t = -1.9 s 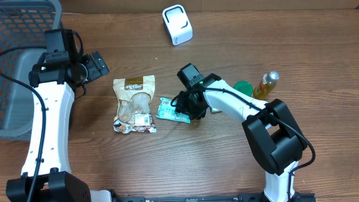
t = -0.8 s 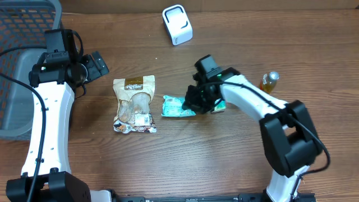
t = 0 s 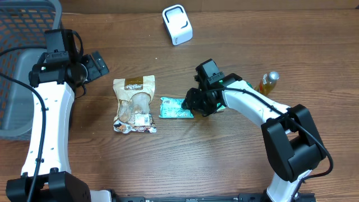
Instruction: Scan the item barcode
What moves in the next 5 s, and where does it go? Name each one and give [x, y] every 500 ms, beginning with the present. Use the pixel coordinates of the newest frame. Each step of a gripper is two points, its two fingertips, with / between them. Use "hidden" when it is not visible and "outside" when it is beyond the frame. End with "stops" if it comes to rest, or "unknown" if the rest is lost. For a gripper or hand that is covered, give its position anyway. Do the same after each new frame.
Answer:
robot's right gripper: [184, 107]/[194, 109] [182, 108]/[189, 110] [183, 110]/[183, 111] [185, 106]/[185, 106] [188, 111]/[188, 111] [188, 111]/[188, 111] [188, 111]/[188, 111] [188, 111]/[188, 111] [188, 111]/[188, 111] [188, 111]/[188, 111] [186, 114]/[186, 114]

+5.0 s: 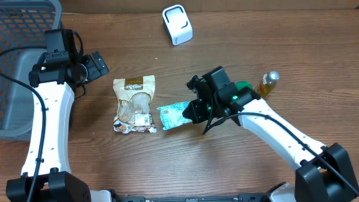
teal wipes packet: [178, 114] [178, 83] [185, 53] hidden [176, 17] [179, 16] [181, 19] [182, 24] [185, 42] [190, 69] [195, 96]
robot's right gripper: [186, 114]/[186, 114] [188, 89]/[188, 89] [197, 47]/[197, 47] [191, 37]/[191, 37] [181, 21]/[181, 21] [183, 15]/[183, 15] [189, 24]/[189, 24] [189, 26]/[189, 26] [191, 20]/[191, 20] [200, 67]/[200, 67] [198, 93]/[200, 93]

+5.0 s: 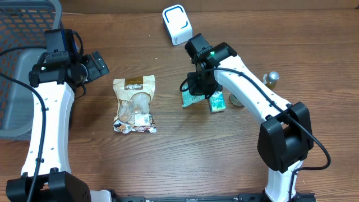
beige and brown snack pouch: [135, 104] [135, 104] [135, 104] [135, 104] [136, 105] [141, 110] [148, 123] [154, 132] [152, 131] [142, 127] [137, 125]
robot's right gripper: [198, 93]/[200, 93] [194, 90]/[210, 91] [183, 91]/[196, 92] [147, 92]/[154, 91] [140, 93]/[143, 92] [151, 105]/[154, 103] [161, 122]/[165, 121] [177, 129]/[182, 128] [179, 154]/[184, 154] [148, 144]/[156, 142] [147, 134]/[159, 133]

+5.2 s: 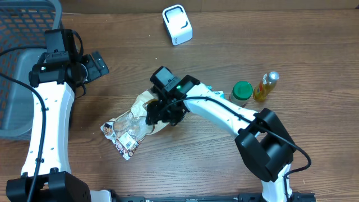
robot's left gripper: [75, 80]/[101, 66] [75, 80]/[101, 66] [74, 79]/[101, 66] [75, 80]/[101, 66] [74, 79]/[101, 66] [74, 79]/[101, 66] [74, 79]/[101, 66] [74, 79]/[101, 66] [74, 79]/[101, 66] [100, 95]/[111, 89] [129, 104]/[129, 104]
robot's right gripper: [149, 122]/[164, 120] [154, 114]/[179, 110] [155, 114]/[179, 109] [155, 114]/[179, 109] [155, 114]/[179, 109] [155, 114]/[179, 109] [155, 114]/[179, 109] [155, 113]/[179, 109] [155, 113]/[179, 109] [152, 110]/[176, 106] [147, 111]/[152, 109]

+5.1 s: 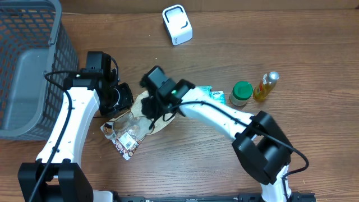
beige and brown snack pouch: [137, 125] [138, 125] [139, 125] [140, 125] [141, 125] [143, 126] [143, 124] [145, 117] stops
robot's left gripper: [129, 105]/[129, 105] [139, 115]/[139, 115] [144, 117]/[144, 117] [144, 117]/[144, 117] [139, 116]/[139, 116] [123, 129]/[124, 129] [124, 131]/[124, 130] [123, 121]/[145, 110] stops
robot's right gripper: [144, 113]/[148, 111] [143, 115]/[145, 114] [151, 116]/[153, 115] [152, 117]/[154, 116] [158, 123]/[159, 122] [153, 108]/[158, 107] [155, 107]/[162, 105] [156, 108]/[164, 107] stops

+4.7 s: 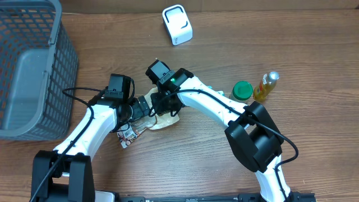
beige and brown snack pouch: [145, 116] [145, 116] [138, 116] [140, 118] [141, 118] [142, 117] [145, 114] [148, 111] [149, 109] [151, 109] [152, 108]
robot's left gripper: [123, 121]/[145, 110] [122, 121]/[145, 110] [113, 121]/[137, 109] [123, 113]/[135, 108] [118, 112]/[119, 112] [119, 124]/[119, 124] [125, 115]/[125, 115] [127, 113]/[127, 113] [130, 110]/[130, 110] [133, 109]/[133, 109] [133, 109]/[133, 109]
robot's right gripper: [158, 110]/[166, 109] [157, 110]/[165, 108] [156, 110]/[167, 108] [156, 107]/[170, 104] [155, 102]/[169, 98] [153, 101]/[167, 97] [155, 105]/[168, 101] [152, 102]/[166, 97] [149, 106]/[162, 103] [148, 104]/[166, 100] [154, 98]/[174, 93]

